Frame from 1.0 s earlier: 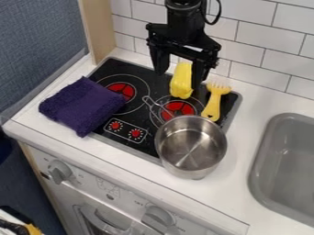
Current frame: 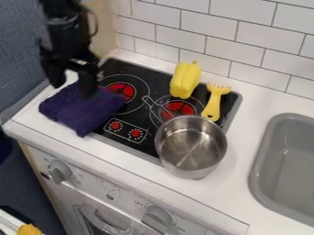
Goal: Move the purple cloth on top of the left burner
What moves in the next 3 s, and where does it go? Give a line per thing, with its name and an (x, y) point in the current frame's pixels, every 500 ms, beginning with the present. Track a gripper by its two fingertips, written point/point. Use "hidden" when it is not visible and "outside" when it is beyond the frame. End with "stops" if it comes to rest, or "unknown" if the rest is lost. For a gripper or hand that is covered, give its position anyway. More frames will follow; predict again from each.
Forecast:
purple cloth: (82, 105) (82, 105) (84, 106) (111, 81) (129, 72) (131, 72) (132, 72)
black robot gripper: (57, 87)/(87, 98) (49, 102)/(77, 112) (56, 106)/(84, 117) (88, 81)/(115, 88) (107, 65)/(134, 72) (109, 50)/(138, 56) (113, 47)/(142, 53)

